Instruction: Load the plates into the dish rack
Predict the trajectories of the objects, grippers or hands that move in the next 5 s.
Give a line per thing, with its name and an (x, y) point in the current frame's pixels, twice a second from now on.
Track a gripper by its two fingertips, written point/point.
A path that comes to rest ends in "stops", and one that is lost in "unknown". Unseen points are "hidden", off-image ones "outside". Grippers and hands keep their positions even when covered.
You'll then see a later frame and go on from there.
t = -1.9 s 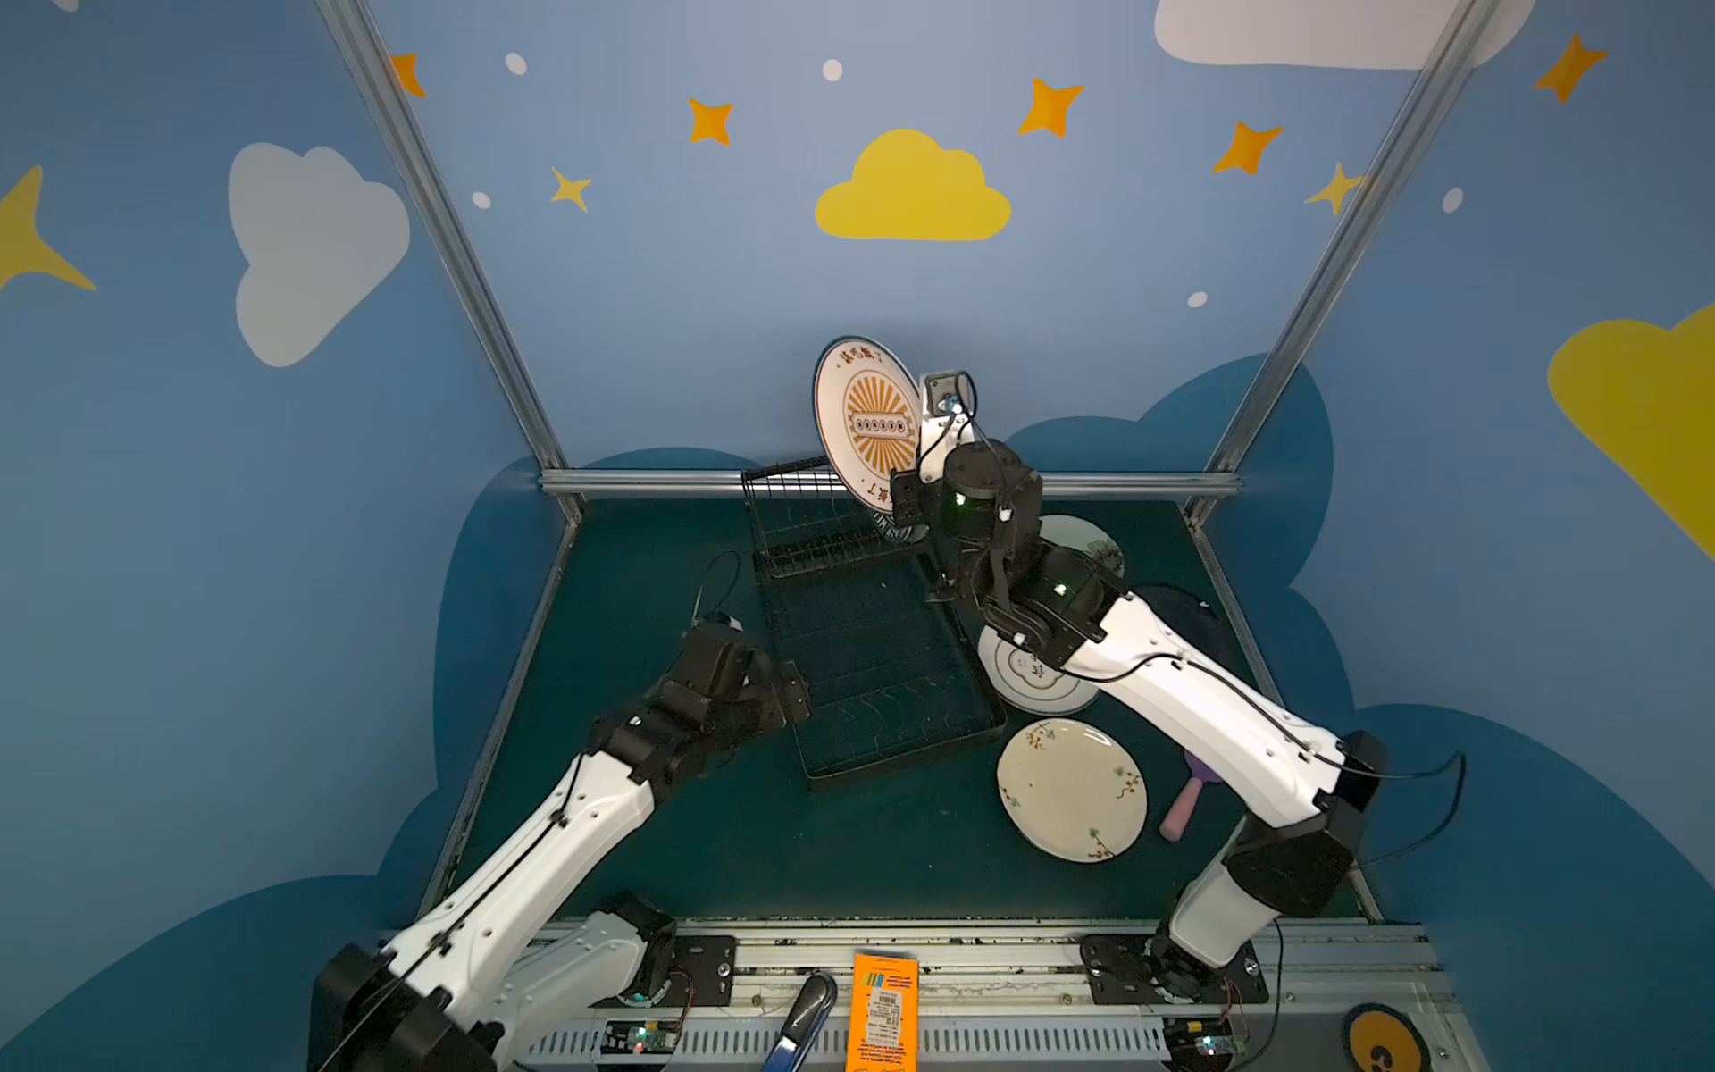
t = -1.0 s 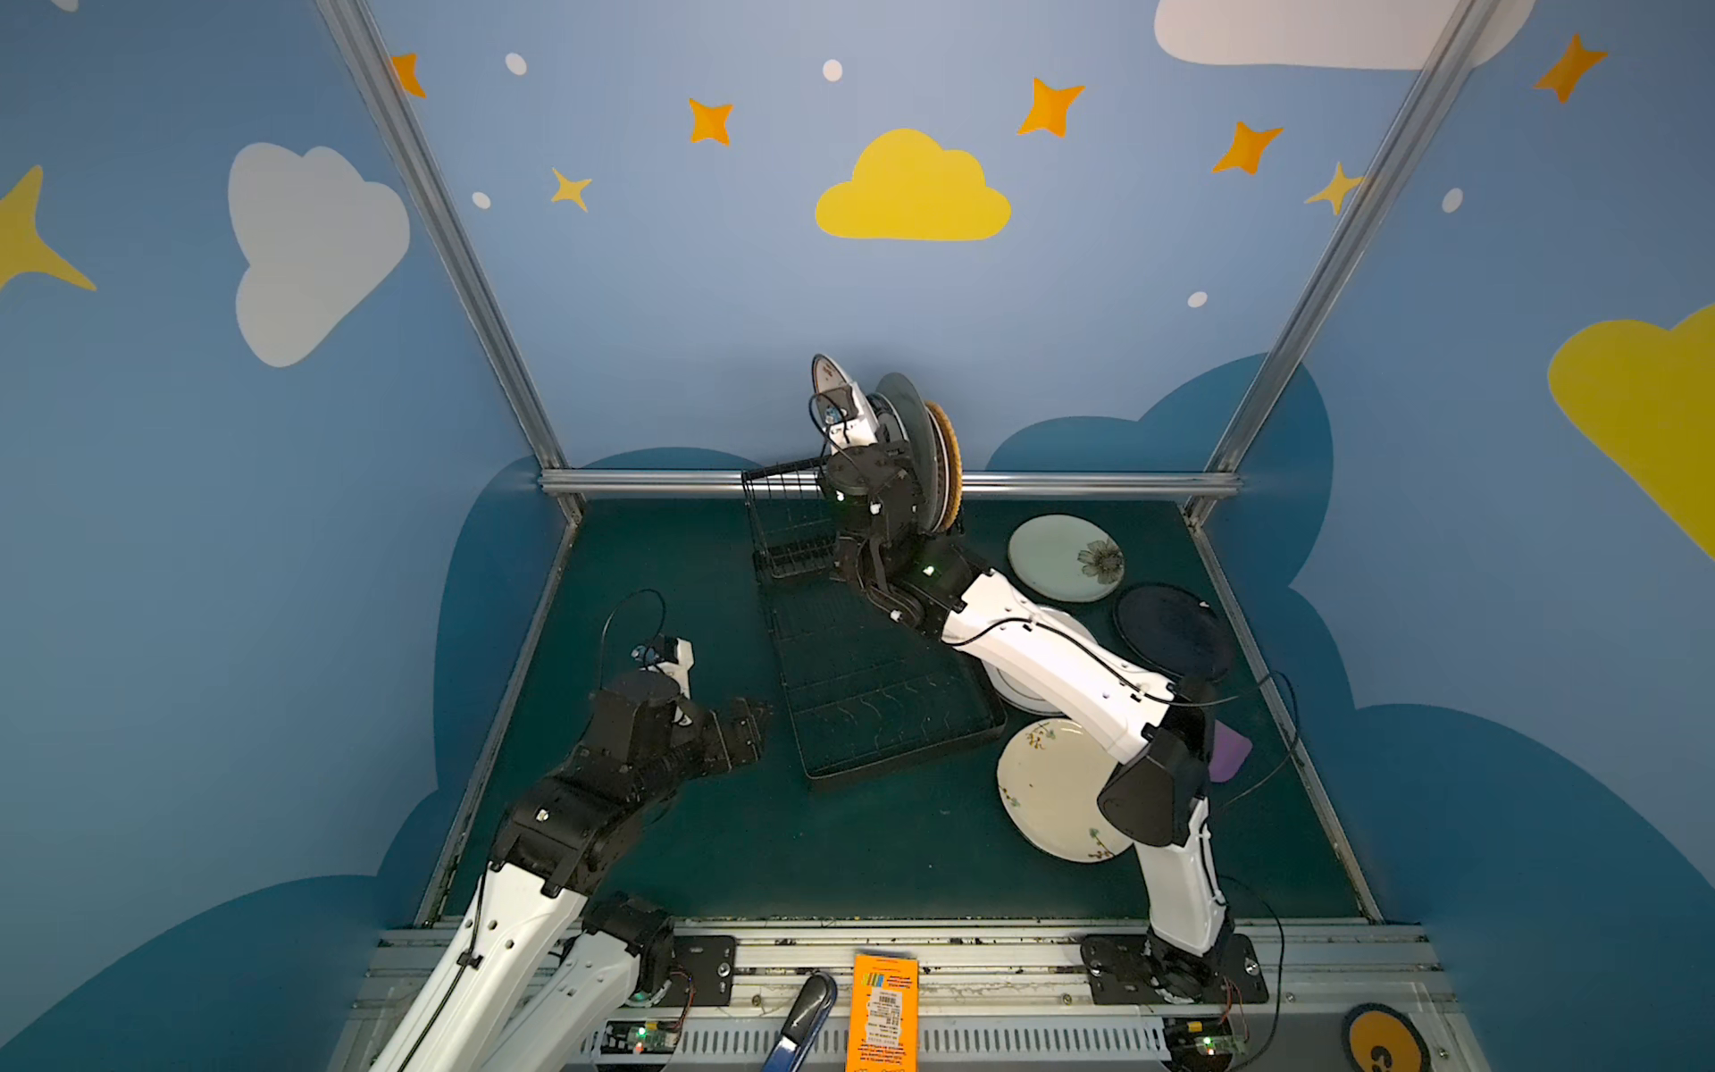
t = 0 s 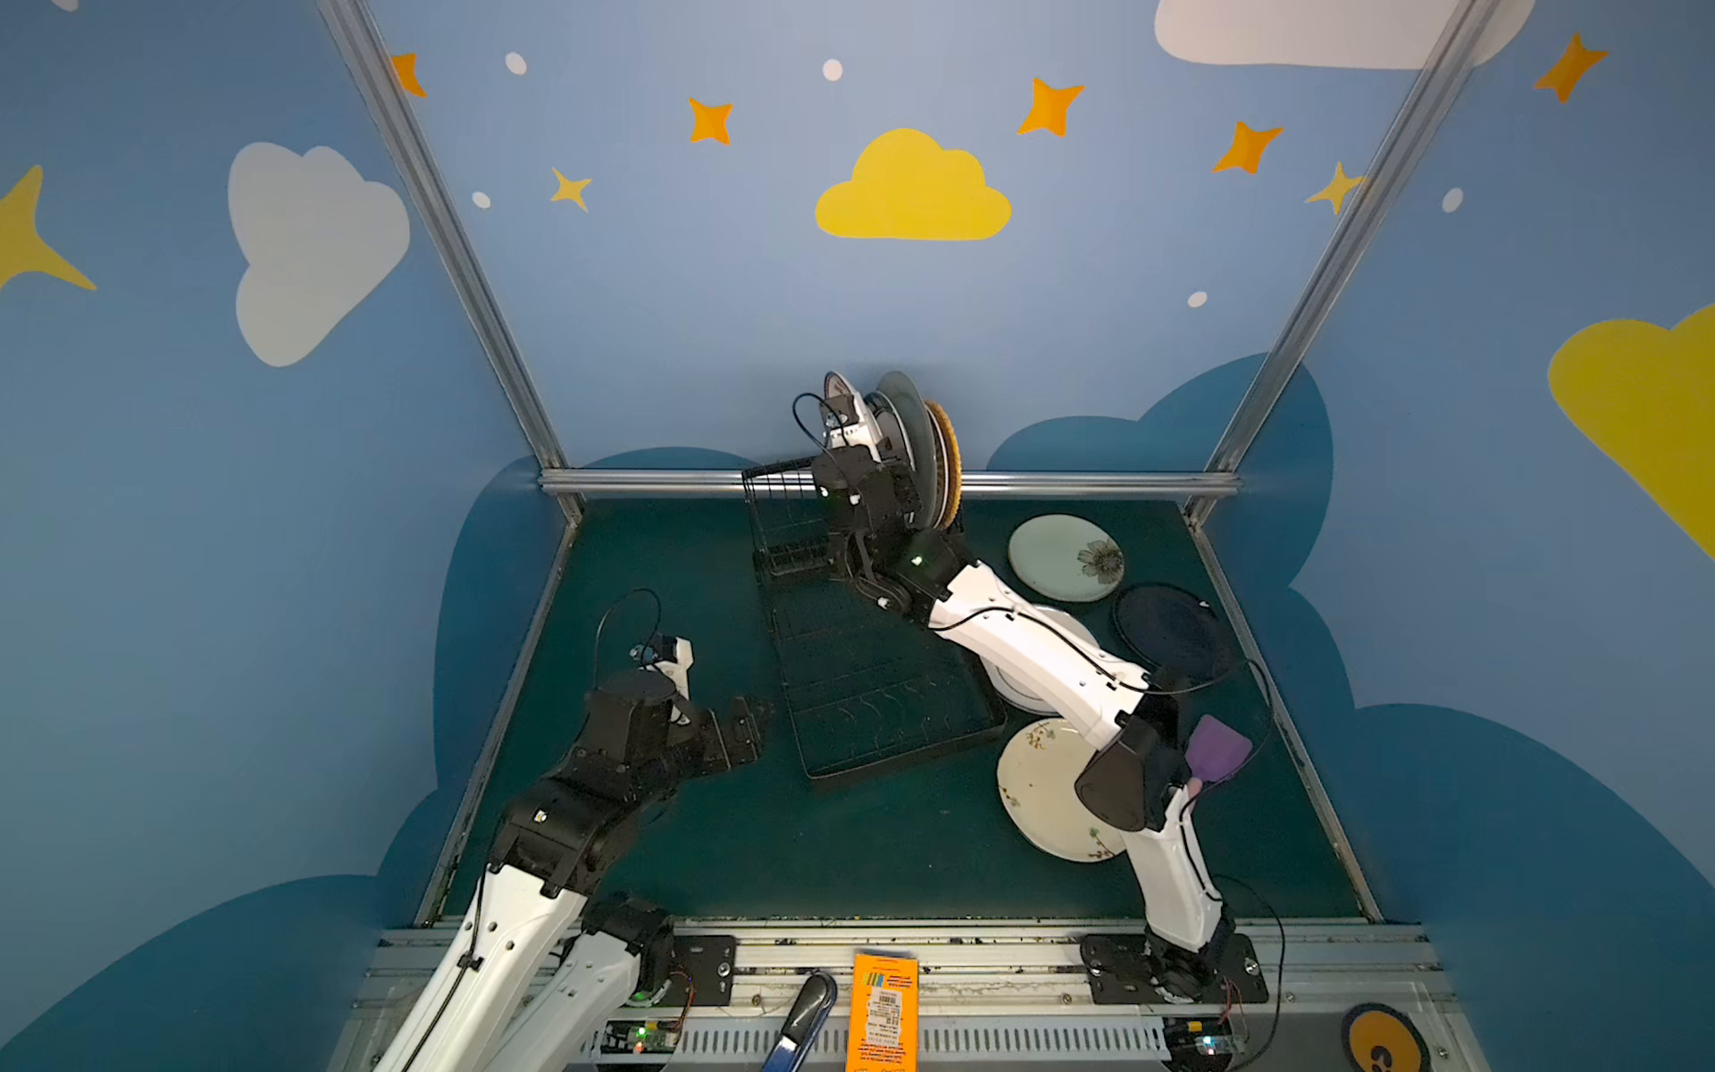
robot's right gripper: (886, 442)/(887, 442) (888, 442)/(889, 442) (891, 436)/(892, 436) (885, 451)/(886, 451) (886, 459)/(887, 459) (886, 467)/(887, 467) (879, 472)/(892, 470) (858, 458)/(898, 452) (907, 462)/(982, 445) (1062, 602)/(1124, 610) (1079, 656)/(1117, 687)

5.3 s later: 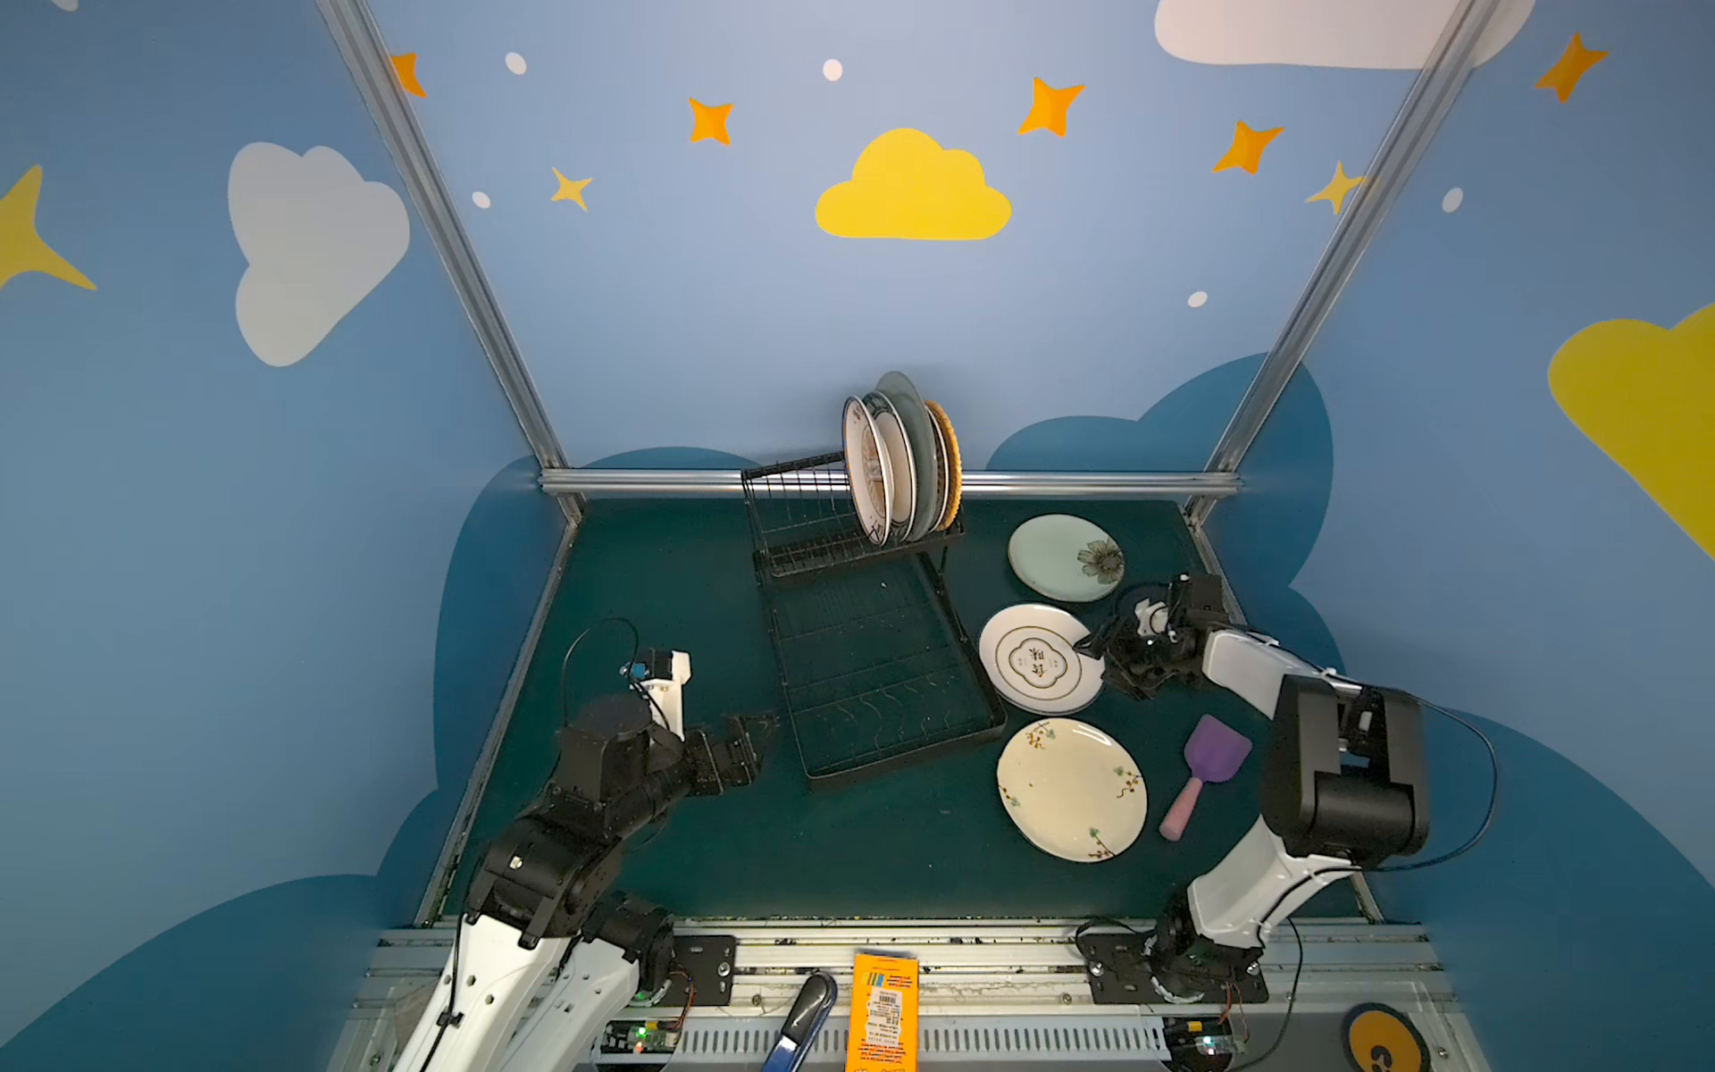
white plate with black emblem: (1040, 659) (1048, 659) (1048, 662) (1042, 656) (1035, 649) (1031, 643) (1040, 643) (1082, 636) (1068, 609) (1025, 627) (1003, 635)
robot's left gripper: (715, 723)/(778, 723) (715, 723)/(778, 723) (715, 723)/(778, 723) (715, 723)/(778, 723) (712, 722)/(775, 723) (710, 721)/(773, 722) (709, 721)/(773, 722) (696, 719)/(760, 715) (738, 689)/(796, 695) (885, 648)/(941, 709) (984, 679)/(999, 749)
robot's right gripper: (1076, 648)/(1101, 674) (1083, 651)/(1105, 679) (1097, 664)/(1118, 692) (1088, 669)/(1099, 684) (1082, 673)/(1090, 683) (1076, 671)/(1078, 674) (1092, 664)/(1092, 665) (1134, 658)/(1135, 658) (1132, 628)/(1132, 628) (1084, 644)/(1084, 645) (1060, 655)/(1061, 656)

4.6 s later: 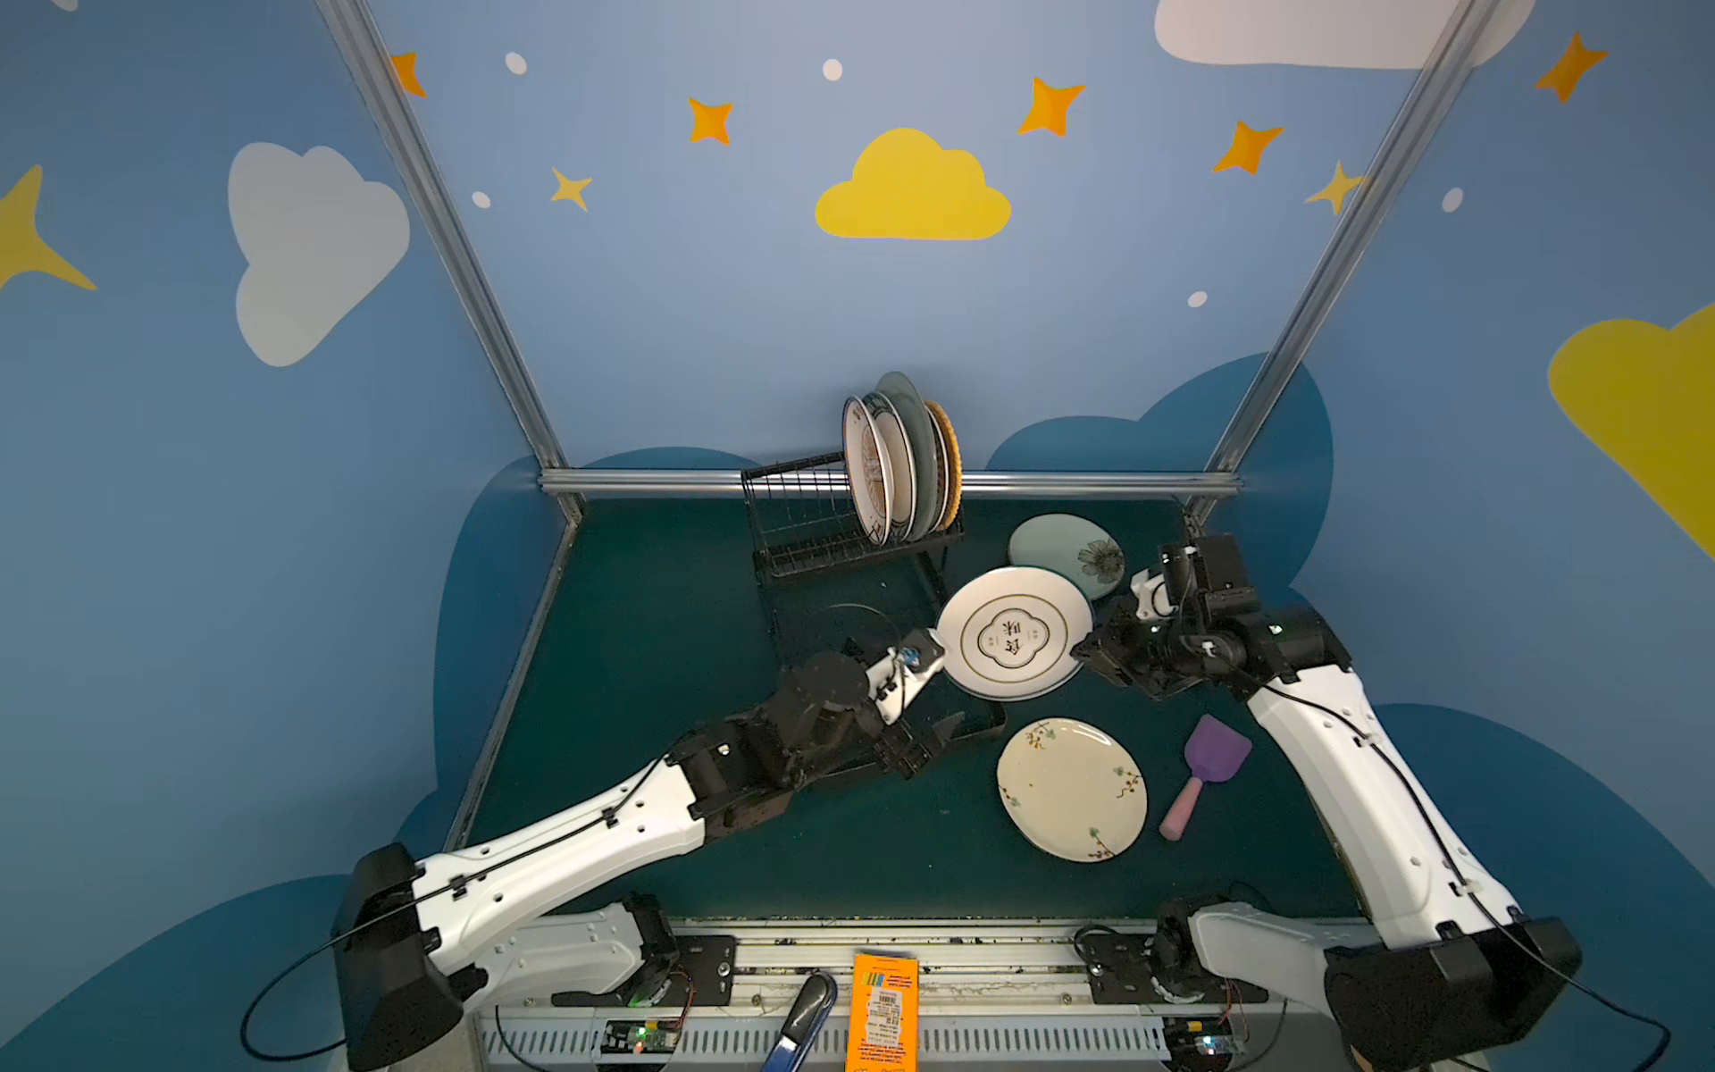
white plate with black emblem: (1016, 632) (1000, 635) (998, 639) (989, 650) (941, 650) (880, 601) (828, 502) (828, 476) (836, 473) stops
robot's left gripper: (913, 646)/(962, 716) (994, 680)/(1006, 741) (1008, 679)/(1014, 711) (1011, 688)/(1011, 690) (963, 725)/(964, 727) (854, 614)/(856, 615) (823, 472)/(825, 471) (829, 432)/(830, 431) (845, 435)/(847, 434) stops
robot's right gripper: (1075, 650)/(1075, 650) (1058, 656)/(1059, 656) (1057, 655)/(1057, 656) (1053, 654)/(1054, 657) (1037, 586)/(1078, 617) (1022, 633)/(1057, 630) (1000, 666)/(1028, 641) stops

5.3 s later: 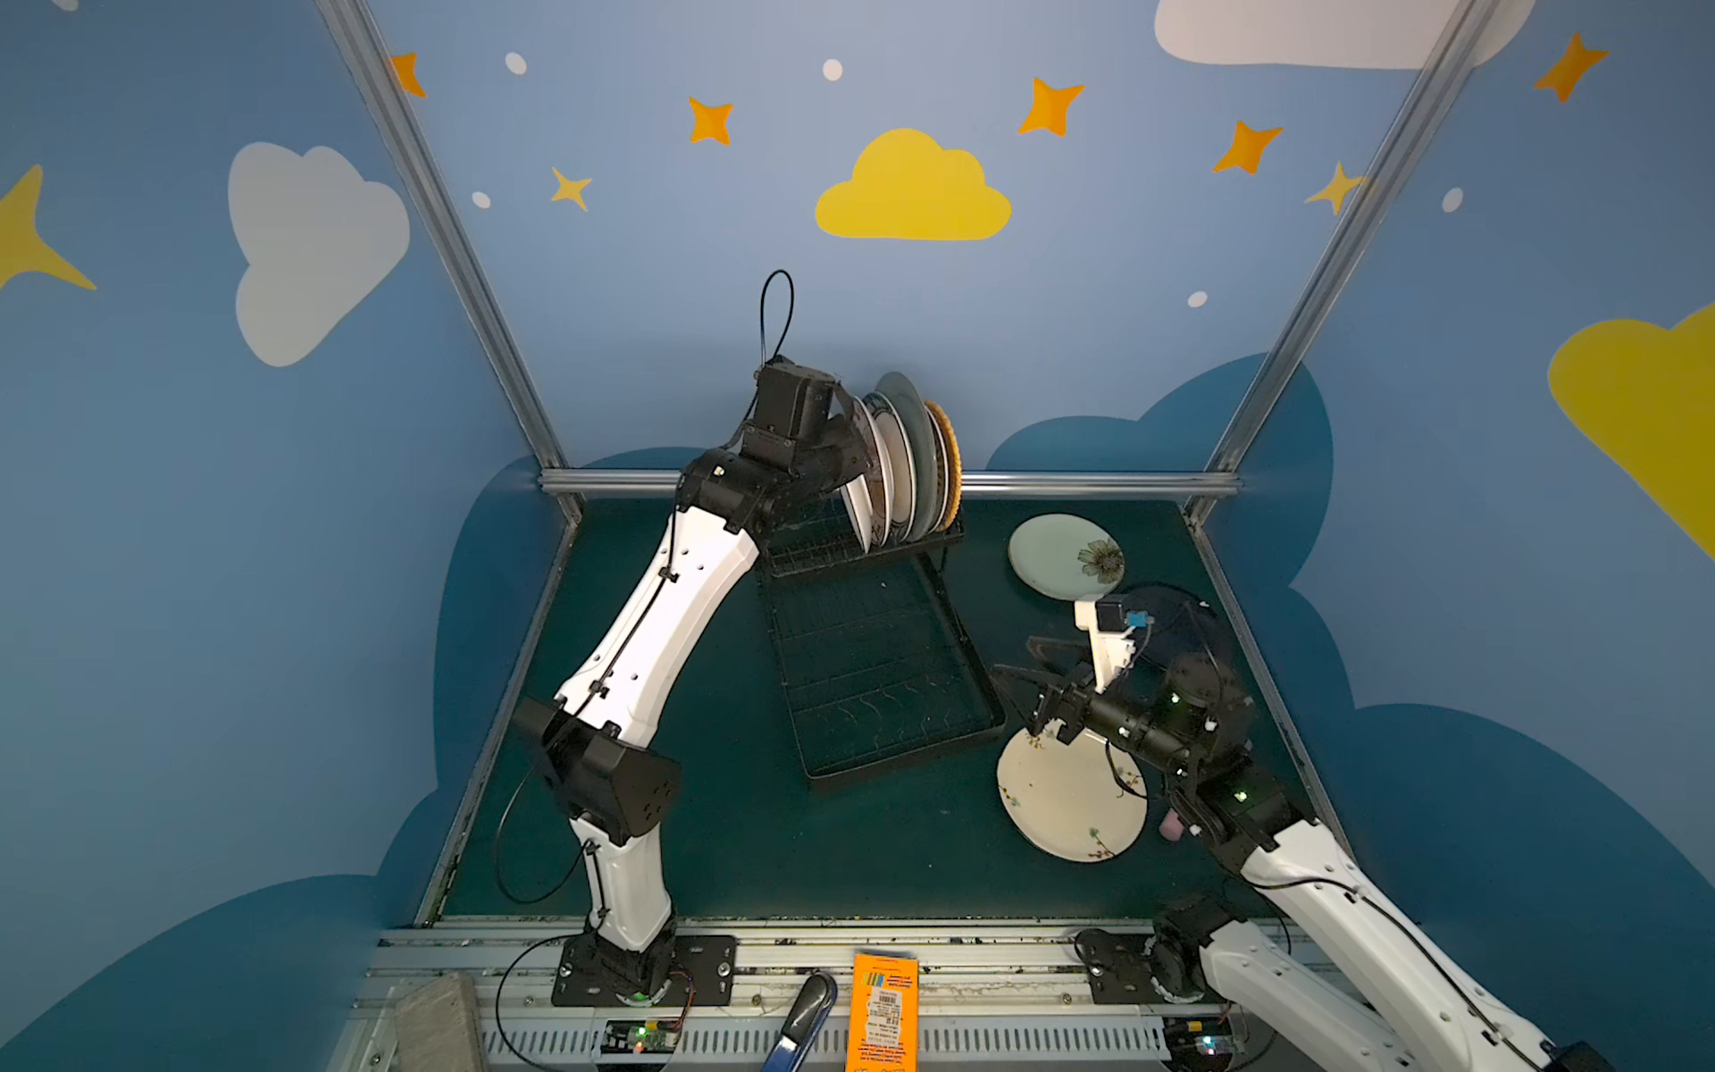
robot's left gripper: (851, 445)/(853, 444) (845, 450)/(850, 448) (843, 449)/(857, 442) (857, 432)/(880, 419) (859, 432)/(885, 417) (787, 471)/(832, 454) (774, 678)/(827, 680) (777, 726)/(826, 729) (776, 722)/(823, 726) (772, 716)/(817, 718) (769, 713)/(814, 713)
robot's right gripper: (993, 669)/(1027, 644) (993, 668)/(1027, 644) (993, 669)/(1027, 643) (991, 669)/(1026, 644) (992, 668)/(1028, 643) (1004, 653)/(1047, 640) (1091, 693)/(1138, 715) (1119, 771)/(1160, 822) (1118, 774)/(1145, 819) (1108, 771)/(1127, 805) (1110, 783)/(1116, 795)

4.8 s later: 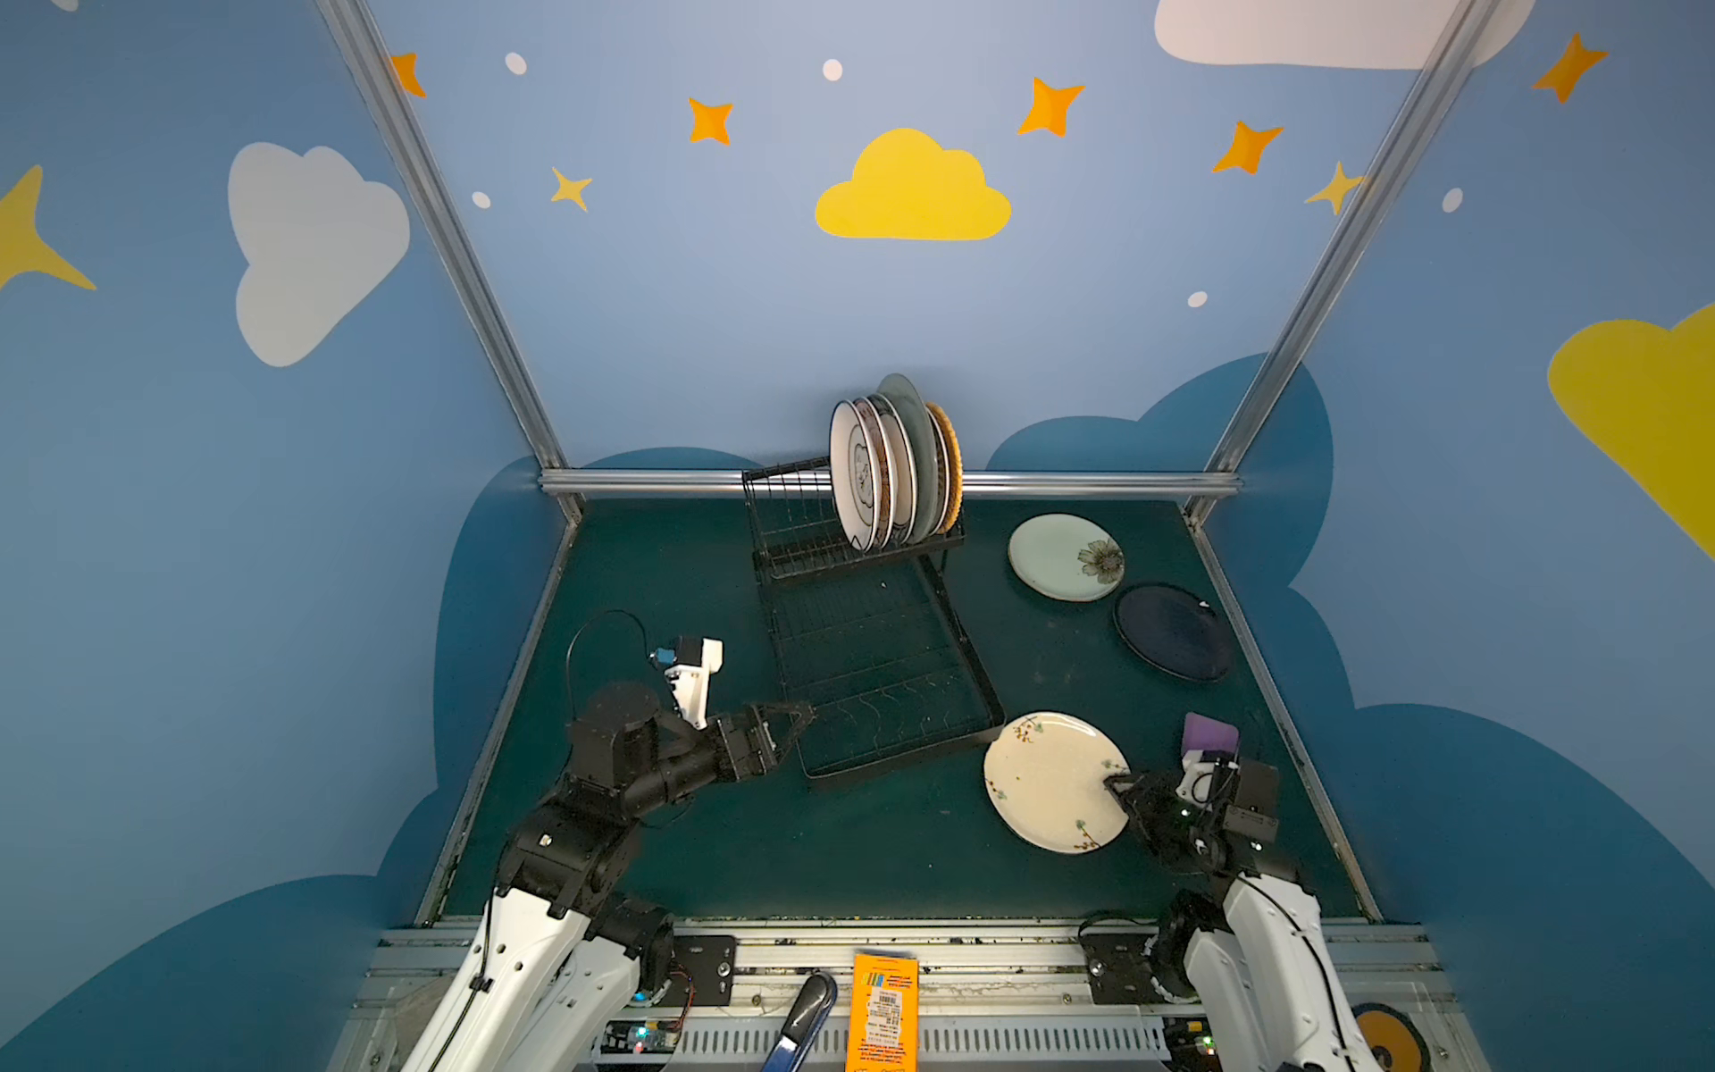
cream floral plate: (1058, 783) (1058, 766) (1067, 772) (1063, 721) (1059, 670) (1046, 664) (1041, 665) (1035, 678) (993, 712) (909, 692) (817, 539)
robot's left gripper: (770, 714)/(814, 714) (767, 711)/(811, 710) (763, 705)/(806, 701) (763, 704)/(805, 701) (845, 690)/(896, 732) (999, 688)/(1023, 774) (1043, 690)/(1056, 739) (1057, 710)/(1058, 713) (1007, 741)/(1008, 744) (911, 728)/(914, 730) (818, 526)/(821, 526)
robot's right gripper: (1109, 781)/(1120, 802) (1116, 774)/(1117, 776) (1128, 775)/(1128, 776) (1177, 739)/(1178, 741) (1138, 647)/(1140, 649) (1106, 647)/(1107, 649) (1106, 647)/(1107, 648) (1109, 652)/(1110, 654) (1061, 556)/(1097, 595) (1054, 561)/(1090, 586) (964, 681)/(1001, 668)

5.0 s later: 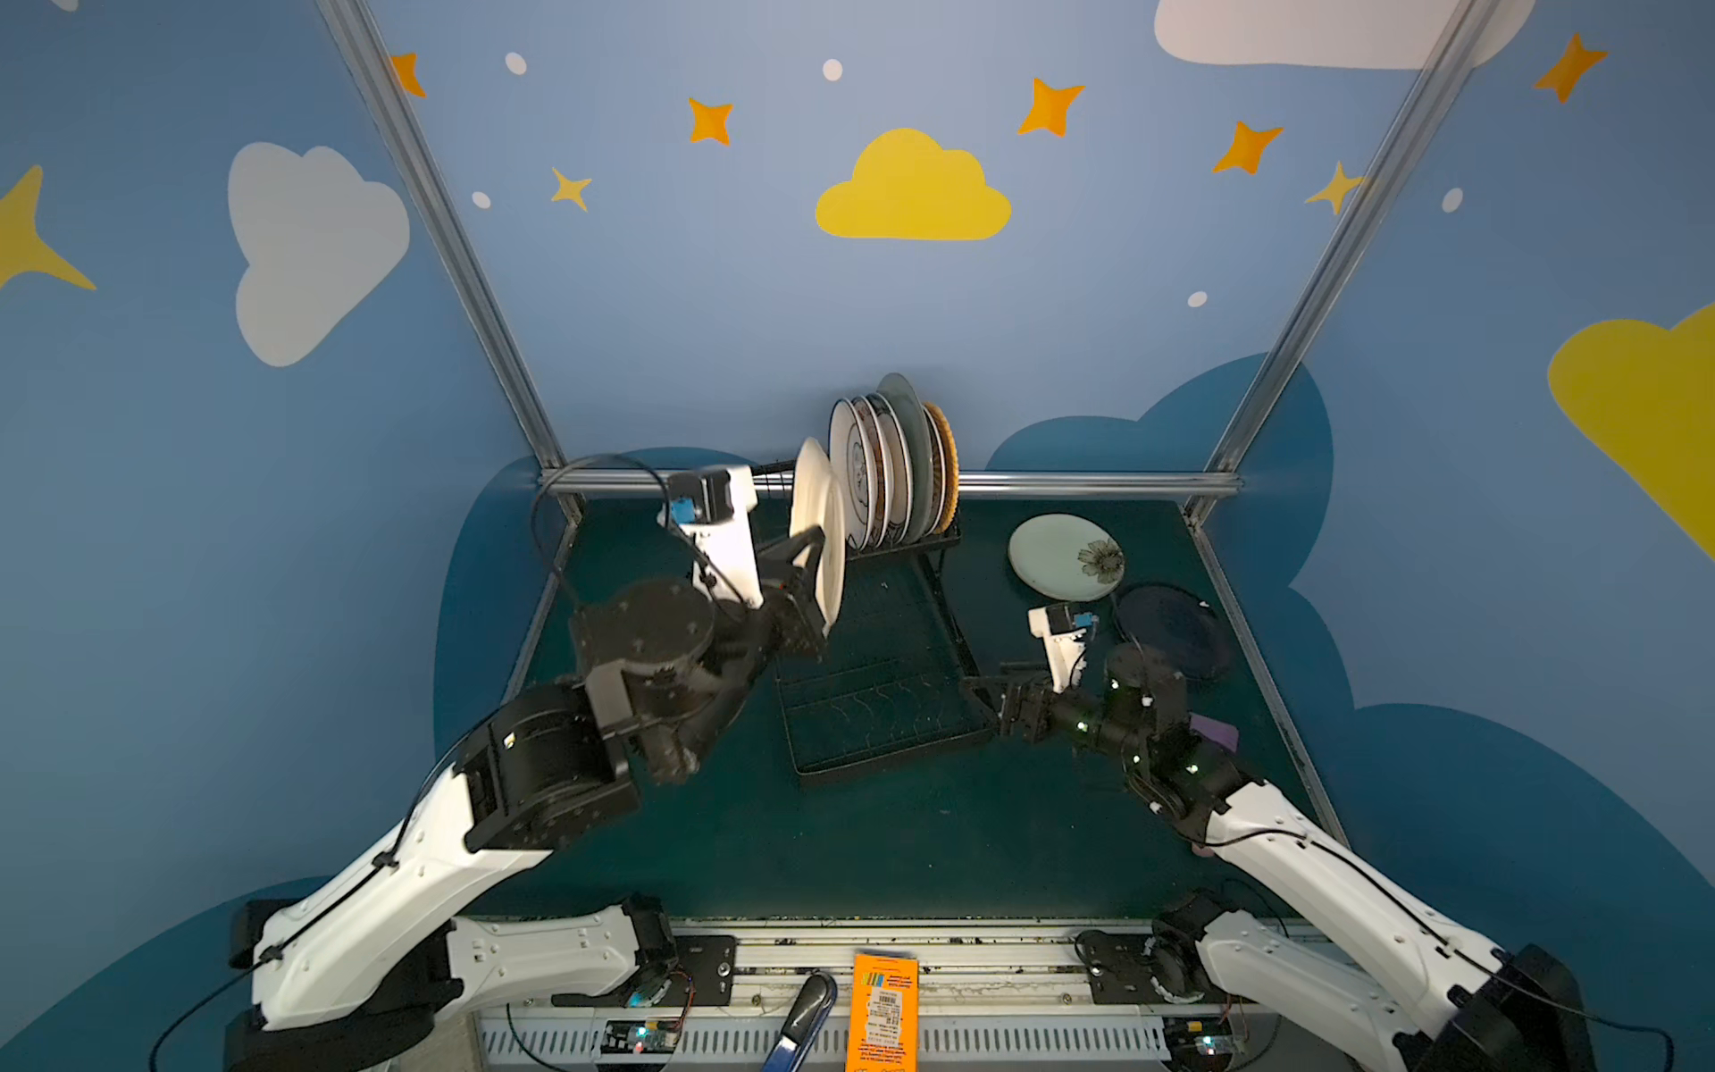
cream floral plate: (817, 539) (825, 474) stops
robot's left gripper: (818, 526)/(821, 526) (820, 426)/(823, 425) (829, 411)/(831, 410) (824, 422)/(826, 421) (829, 427)/(831, 426) (825, 431)/(827, 430) (811, 408)/(833, 398) (736, 427)/(790, 394) (740, 624)/(788, 614) (750, 692)/(792, 685) (758, 706)/(795, 700)
robot's right gripper: (964, 681)/(1001, 668) (952, 684)/(994, 667) (950, 685)/(991, 667) (950, 686)/(992, 668) (950, 683)/(991, 666) (950, 683)/(992, 666) (961, 677)/(1007, 664) (1059, 615)/(1113, 631) (1084, 598)/(1108, 634) (1079, 586)/(1089, 620) (1083, 579)/(1087, 603)

